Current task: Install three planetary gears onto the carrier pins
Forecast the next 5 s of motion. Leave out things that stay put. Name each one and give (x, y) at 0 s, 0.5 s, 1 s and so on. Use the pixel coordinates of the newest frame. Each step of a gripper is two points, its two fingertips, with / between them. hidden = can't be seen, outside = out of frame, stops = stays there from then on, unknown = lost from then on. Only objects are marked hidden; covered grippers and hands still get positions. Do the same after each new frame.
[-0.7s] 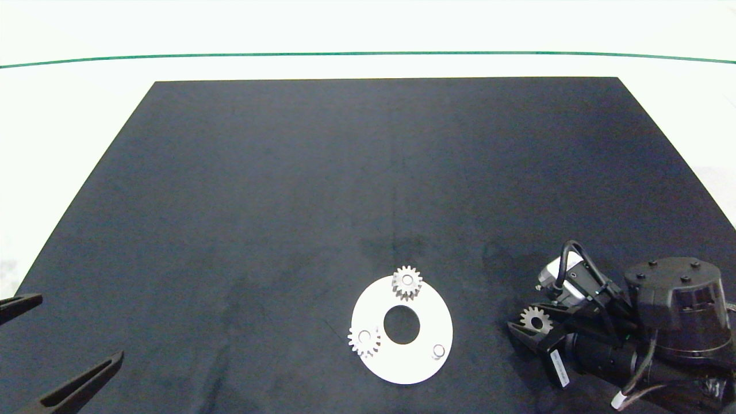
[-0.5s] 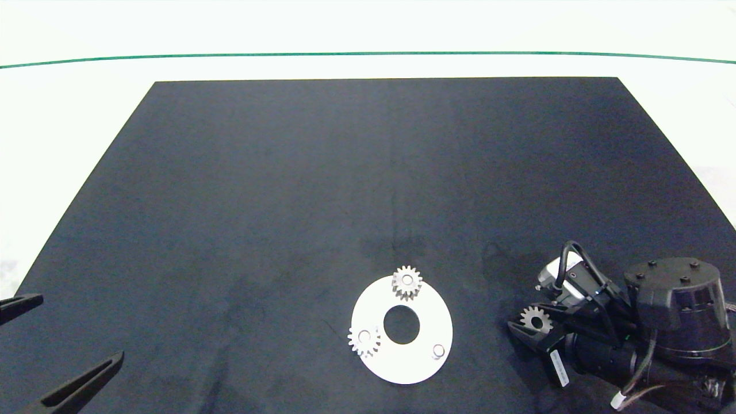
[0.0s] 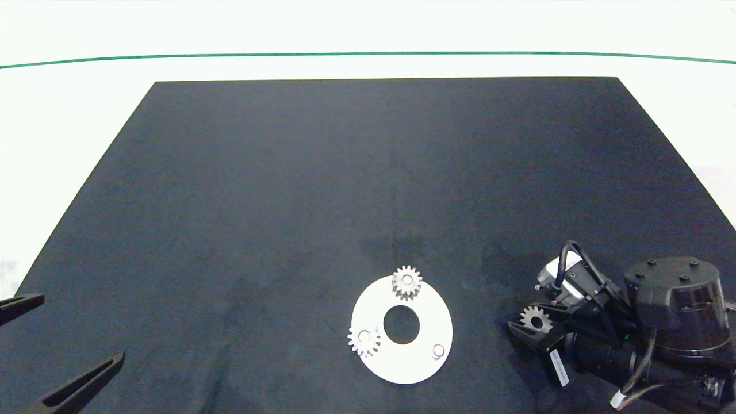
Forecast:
small silver gear: (534, 322) (538, 315) (544, 309) (539, 322) (502, 344) (475, 354) (462, 354) (448, 355) (441, 353) stops
robot's left gripper: (39, 304)/(122, 358) (41, 304)/(124, 358) (42, 304)/(125, 358) (50, 303)/(131, 356) (48, 304)/(130, 355) (39, 300)/(124, 348) (34, 299)/(121, 345) (30, 295)/(118, 341) (27, 296)/(116, 339) stops
robot's right gripper: (523, 316)/(531, 310) (526, 313)/(529, 311) (533, 298)/(536, 295) (528, 309)/(531, 305) (493, 334)/(496, 330) (457, 339)/(459, 334) (448, 342)/(450, 338) (440, 340)/(442, 336) (434, 343)/(437, 339) (428, 339)/(431, 334) (428, 339)/(430, 335)

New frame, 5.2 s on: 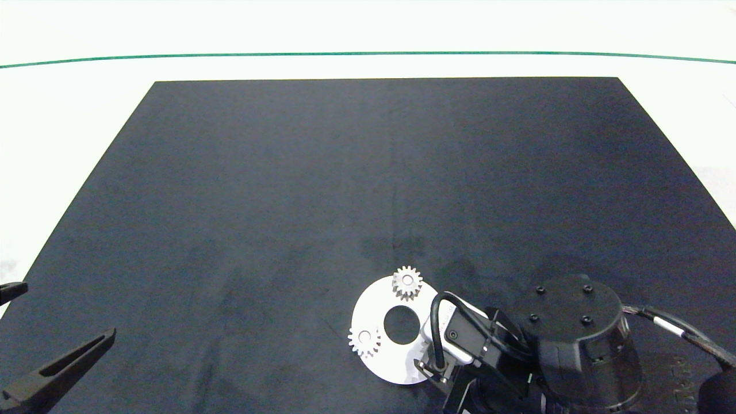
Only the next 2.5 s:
robot's right gripper: (430, 341)/(432, 336) (434, 342)/(436, 338) (430, 337)/(433, 333) (408, 369)/(447, 302) (412, 348)/(455, 282) (546, 239)/(615, 206)

